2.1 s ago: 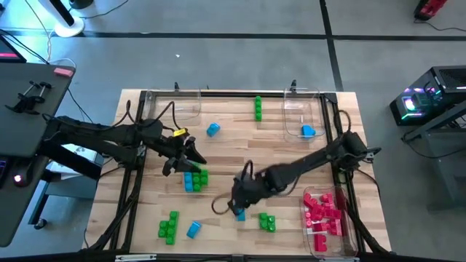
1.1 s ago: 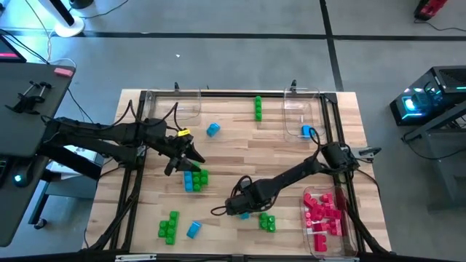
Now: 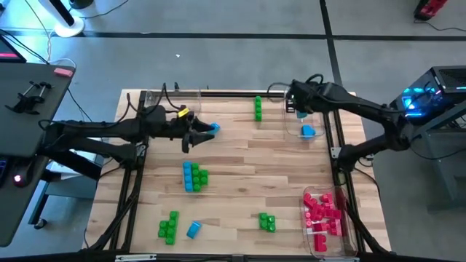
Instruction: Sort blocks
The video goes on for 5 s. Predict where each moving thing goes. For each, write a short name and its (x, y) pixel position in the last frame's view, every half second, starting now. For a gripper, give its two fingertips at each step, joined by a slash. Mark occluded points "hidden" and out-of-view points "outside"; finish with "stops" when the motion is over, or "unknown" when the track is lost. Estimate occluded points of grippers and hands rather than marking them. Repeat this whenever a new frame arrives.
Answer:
small blue block: (194, 229) (194, 229) (194, 229) (194, 229) hidden hidden hidden (197, 226) (197, 226) (201, 221) (218, 170)
robot's left gripper: (215, 128)/(215, 136) (225, 128)/(226, 132) (213, 132)/(212, 138) (189, 196)/(188, 202) (189, 231)/(194, 237) (184, 228)/(193, 234) (188, 232)/(197, 238) (188, 230)/(197, 235) (188, 230)/(197, 235) (194, 226)/(198, 230) (215, 171)/(218, 176)
robot's right gripper: (305, 106)/(305, 106) (299, 104)/(305, 104) (270, 91)/(276, 89) (258, 135)/(263, 131) (275, 149)/(281, 144) (276, 150)/(281, 143) (276, 148)/(281, 141) (276, 148)/(281, 141) (275, 148)/(280, 141) (272, 149)/(277, 143) (238, 156)/(239, 148)

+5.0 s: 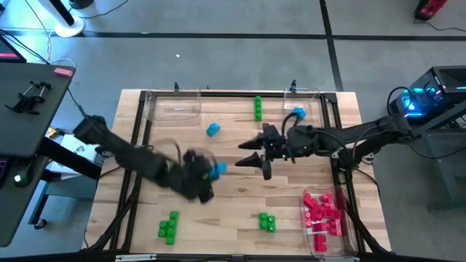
small blue block: (218, 170) (218, 151) (226, 152) (232, 152) (232, 152) hidden hidden (295, 119) (293, 128) stops
robot's left gripper: (215, 171)/(218, 176) (214, 146)/(213, 152) (226, 152)/(226, 158) (228, 151)/(227, 156) (228, 150)/(227, 159) (200, 143)/(201, 153) (201, 148)/(204, 154) (207, 145)/(208, 152) (207, 140)/(208, 147) (204, 127)/(210, 134) (209, 122)/(215, 129)
robot's right gripper: (238, 156)/(239, 148) (228, 152)/(230, 142) (229, 152)/(231, 142) (230, 151)/(231, 144) (230, 149)/(230, 148) (242, 137)/(243, 137) (311, 110)/(311, 110) (304, 118)/(305, 118) (296, 110)/(306, 107) (282, 103)/(291, 101) (279, 122)/(288, 120)

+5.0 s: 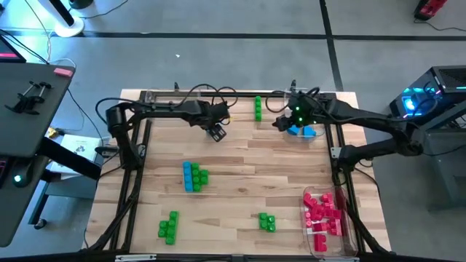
small blue block: hidden hidden hidden hidden (220, 130) (228, 133) (236, 147) (238, 151) (237, 152) hidden hidden
robot's left gripper: (209, 122)/(215, 129) (207, 126)/(213, 132) (207, 128)/(214, 134) (208, 129)/(214, 135) (214, 131)/(216, 133) (221, 132)/(221, 136) (230, 147)/(230, 150) (232, 150)/(232, 154) (233, 150)/(233, 156) (210, 140)/(211, 150) (210, 146)/(212, 152)
robot's right gripper: (279, 122)/(288, 120) (277, 123)/(286, 120) (276, 122)/(285, 119) (276, 121)/(284, 119) (273, 121)/(281, 118) (250, 135)/(252, 126) (241, 153)/(243, 141) (239, 153)/(240, 144) (239, 149)/(239, 149) (255, 135)/(255, 135) (315, 112)/(315, 112)

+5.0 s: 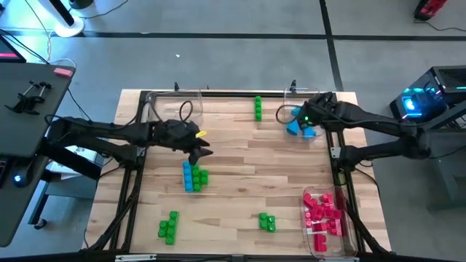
long blue block: (188, 177) (188, 177) (188, 177) hidden hidden (182, 172) (179, 171) (179, 171) (179, 172) (182, 170) (193, 161)
robot's left gripper: (210, 146)/(212, 152) (210, 151)/(213, 158) (187, 169)/(191, 173) (190, 180)/(190, 180) (191, 190)/(191, 190) (167, 182)/(167, 182) (179, 180)/(179, 180) (164, 166)/(167, 176) (167, 167)/(172, 178) (170, 168)/(174, 178) (188, 164)/(190, 169)
robot's right gripper: (315, 112)/(315, 112) (306, 109)/(315, 106) (298, 115)/(310, 111) (296, 113)/(307, 110) (296, 113)/(307, 110) (294, 114)/(305, 111) (283, 118)/(293, 113) (282, 121)/(291, 116) (280, 122)/(290, 118) (280, 122)/(289, 118) (265, 123)/(272, 118)

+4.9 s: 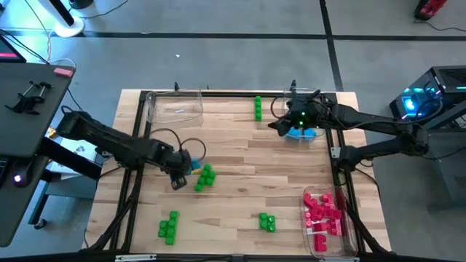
long blue block: (189, 166) (211, 143) (228, 151) (240, 150) (240, 150) (250, 132) (277, 124) (297, 116) (294, 113) stops
robot's left gripper: (180, 171)/(182, 175) (210, 140)/(211, 145) (225, 152)/(225, 158) (234, 149)/(234, 154) (235, 149)/(235, 155) (211, 141)/(212, 149) (211, 145)/(213, 151) (212, 152)/(214, 158) (210, 144)/(211, 150) (210, 148)/(211, 153) (209, 154)/(210, 159)
robot's right gripper: (274, 123)/(283, 119) (245, 133)/(247, 123) (240, 153)/(243, 141) (242, 155)/(245, 143) (243, 146)/(244, 145) (256, 133)/(256, 133) (312, 109)/(312, 109) (305, 109)/(312, 107) (275, 106)/(286, 104) (254, 106)/(265, 104) (256, 115)/(265, 113)

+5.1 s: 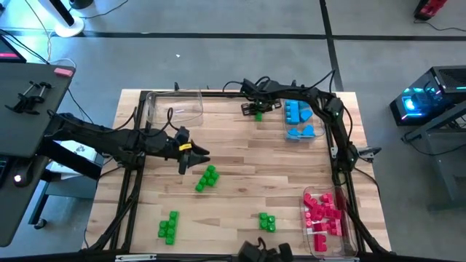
long green block: (258, 108) (250, 103) (214, 100) (186, 100) (188, 108) (184, 107) stops
long green block: (205, 178) (205, 178) (205, 178) (205, 178) (205, 178) (205, 178) (206, 178) (207, 179) (208, 180) (200, 166) (173, 115)
robot's left gripper: (210, 154)/(210, 159) (207, 136)/(205, 142) (176, 102)/(173, 110) (185, 113)/(182, 119) (185, 113)/(182, 120) (192, 119)/(190, 126) (194, 163)/(198, 169) (202, 181)/(207, 186) (199, 185)/(205, 189) (197, 177)/(200, 180) (172, 114)/(177, 116)
robot's right gripper: (256, 115)/(263, 113) (254, 107)/(254, 107) (201, 112)/(201, 112) (188, 103)/(188, 103) (188, 102)/(195, 99) (219, 93)/(225, 84) (256, 147)/(260, 137) (275, 158)/(282, 152) (275, 158)/(282, 151) (263, 155)/(268, 149) (253, 137)/(258, 132)

